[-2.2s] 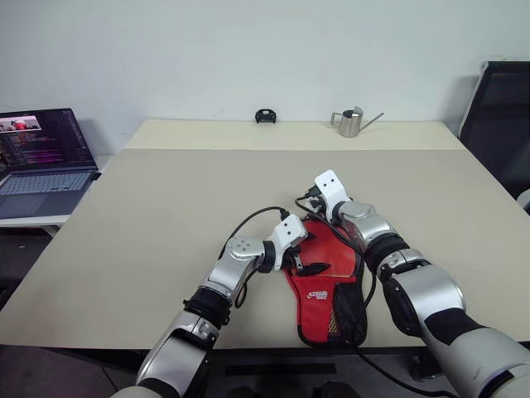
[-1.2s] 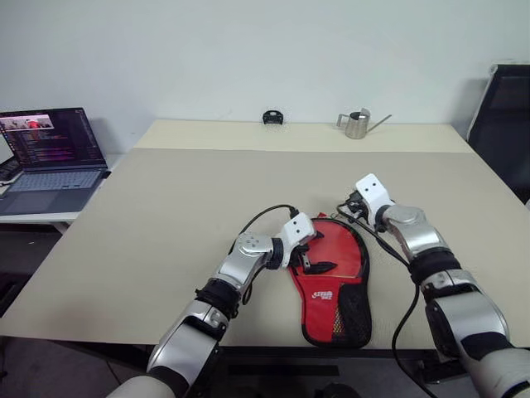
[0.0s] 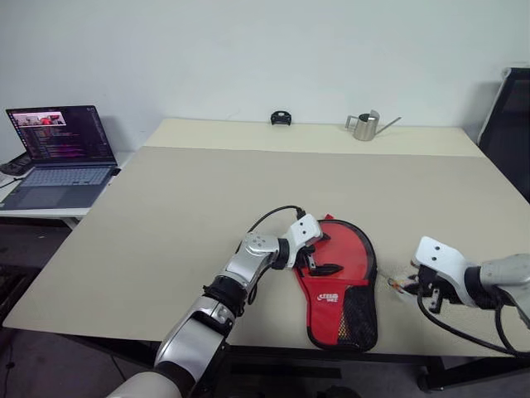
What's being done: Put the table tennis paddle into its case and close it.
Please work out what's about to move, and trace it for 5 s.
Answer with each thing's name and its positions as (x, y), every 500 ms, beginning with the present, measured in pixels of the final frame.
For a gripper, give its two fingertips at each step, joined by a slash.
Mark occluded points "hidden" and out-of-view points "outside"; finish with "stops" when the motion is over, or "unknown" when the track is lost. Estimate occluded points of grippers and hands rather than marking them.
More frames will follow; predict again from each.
red and black paddle case: (339, 281) (344, 298) (343, 298) (341, 298) (333, 294) (335, 294) (330, 287) (324, 279) (320, 274) (319, 274) (325, 275)
white plush zipper charm: (410, 287) (417, 342) (406, 338) (389, 342) (386, 325) (388, 328) (385, 323) (380, 318) (377, 314) (374, 311) (380, 314)
left gripper: (344, 268)/(331, 238) (353, 274)/(340, 243) (351, 273)/(339, 242) (349, 272)/(337, 241) (336, 259)/(320, 230) (306, 243)/(292, 219) (307, 248)/(293, 223) (309, 250)/(294, 225) (311, 252)/(296, 226) (315, 254)/(300, 228) (332, 255)/(321, 225)
right gripper: (402, 288)/(407, 279) (410, 342)/(411, 330) (402, 336)/(403, 316) (392, 318)/(393, 293) (371, 258)/(388, 234) (348, 240)/(369, 230) (341, 231)/(358, 223) (335, 219)/(347, 213) (329, 214)/(339, 206) (326, 214)/(337, 202) (364, 209)/(378, 199)

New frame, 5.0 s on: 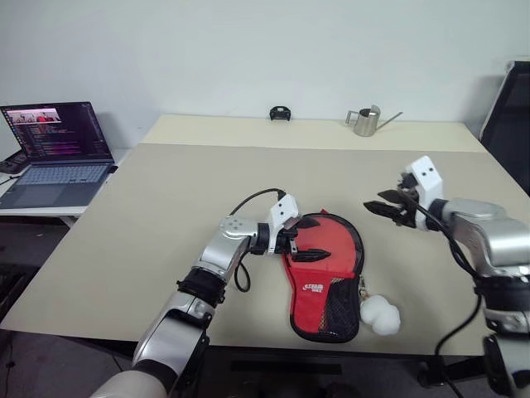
white plush zipper charm: (380, 314) (378, 313) (378, 312) (378, 311) (388, 300) (408, 271) (408, 319) (392, 361) (376, 376) (359, 379) (346, 374)
left gripper: (331, 254)/(320, 224) (337, 271)/(329, 241) (339, 272)/(330, 240) (339, 272)/(331, 240) (340, 272)/(333, 241) (341, 274)/(335, 241) (343, 275)/(336, 243) (344, 276)/(338, 244) (345, 277)/(339, 245) stops
right gripper: (363, 204)/(377, 194) (382, 274)/(392, 257) (364, 308)/(382, 283) (360, 315)/(380, 294) (376, 298)/(388, 287) (398, 270)/(409, 260) (395, 322)/(401, 305) (383, 366)/(388, 346) (370, 384)/(373, 358) (355, 388)/(355, 357) (343, 379)/(342, 347)

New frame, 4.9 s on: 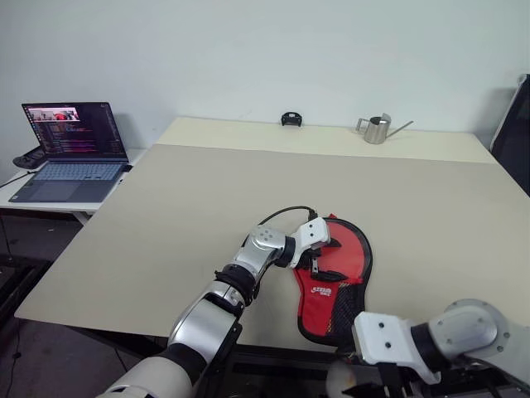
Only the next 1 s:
white plush zipper charm: (344, 381) (342, 368) (335, 366)
left gripper: (348, 278)/(342, 245) (331, 263)/(323, 231) (311, 246)/(299, 213)
right gripper: (341, 392)/(340, 357) (352, 316)/(355, 291) (362, 246)/(370, 227)

